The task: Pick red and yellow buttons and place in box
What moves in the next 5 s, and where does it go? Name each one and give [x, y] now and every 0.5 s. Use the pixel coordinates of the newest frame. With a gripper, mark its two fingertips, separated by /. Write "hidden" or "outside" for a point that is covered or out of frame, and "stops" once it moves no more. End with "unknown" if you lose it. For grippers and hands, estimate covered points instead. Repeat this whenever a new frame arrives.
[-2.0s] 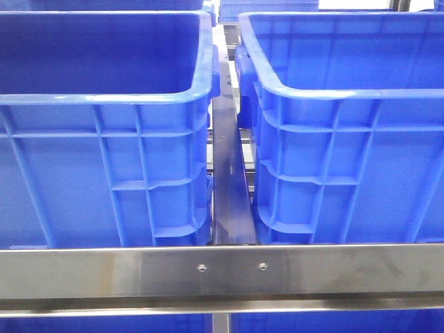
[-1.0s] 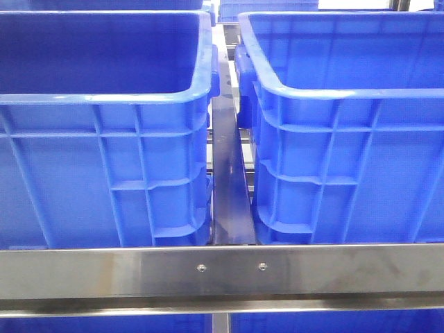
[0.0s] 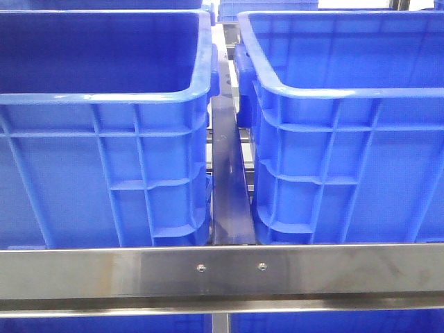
yellow push button: hidden hidden hidden hidden [44, 53] [118, 35] [162, 37] [172, 37] stops
left gripper: outside [10, 125]/[0, 121] [10, 145]/[0, 141] [7, 125]/[0, 118] [47, 76]/[39, 65] [123, 61]/[114, 48] [167, 65]/[158, 51] [177, 66]/[167, 52] stops
right gripper: outside outside outside outside outside outside outside outside outside [260, 31]/[253, 0] [245, 32]/[236, 0]

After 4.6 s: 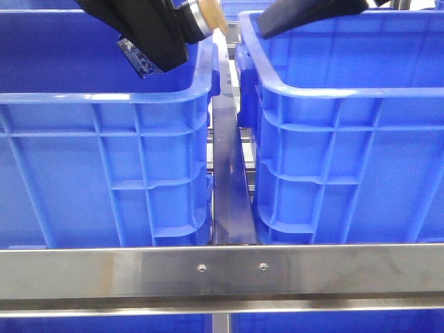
yellow push button: [172, 37] [171, 35] [170, 33] [233, 33] [312, 33] [375, 38] [371, 63] [367, 88] [360, 103] [351, 103] [350, 103]
left gripper: [177, 66]/[167, 52] [179, 64]/[168, 50] [181, 63]/[168, 49] [179, 61]/[168, 43] [176, 60]/[169, 35] [173, 58]/[169, 29] [173, 58]/[169, 29] [173, 58]/[169, 29] [173, 58]/[169, 29] [173, 58]/[170, 29] [176, 55]/[172, 27]
right gripper: [260, 31]/[253, 0] [241, 32]/[231, 0] [222, 33]/[209, 0] [272, 31]/[258, 4] [340, 29]/[326, 10] [393, 31]/[378, 19] [385, 55]/[368, 46] [377, 79]/[359, 73] [376, 88]/[349, 87] [395, 49]/[350, 59] [421, 8]/[383, 24]

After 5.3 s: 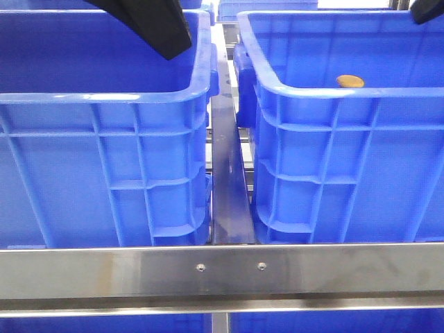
red push button: hidden hidden hidden hidden hidden hidden hidden hidden hidden [99, 35] [164, 15]
left gripper: [180, 53]/[173, 26] [131, 46]/[84, 25] [80, 56]/[15, 41] [63, 103]/[0, 95] [68, 137]/[3, 133] [62, 146]/[11, 143] [50, 149]/[21, 146] [44, 145]/[22, 142] [57, 96]/[43, 90] [95, 35]/[93, 25] [158, 10]/[157, 3]

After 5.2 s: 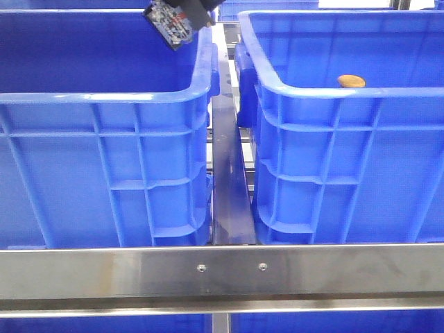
red push button: [189, 12] [193, 10] [193, 10] [193, 10] [273, 5] [368, 2] [431, 23] [434, 78] [429, 93] [425, 103] [425, 103]
left gripper: [184, 5]/[182, 0] [187, 2]/[185, 0] [187, 2]/[185, 0] [187, 2]/[185, 0] [186, 3]/[171, 1] [185, 5]/[157, 2] [183, 6]/[156, 2] [183, 6]/[156, 2] [183, 6]/[156, 2] [174, 11]/[139, 6] [153, 24]/[97, 16]
right gripper: outside outside outside [232, 8]/[223, 0] outside outside outside [443, 72]/[430, 67] [440, 83]/[420, 77] [440, 71]/[420, 67] [443, 24]/[433, 28]

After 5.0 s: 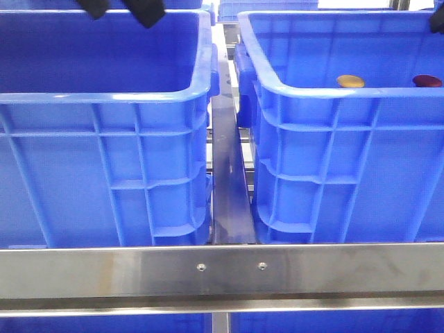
left gripper: [153, 24]/[97, 16] [83, 10]/[21, 0] outside outside outside outside outside outside outside outside outside

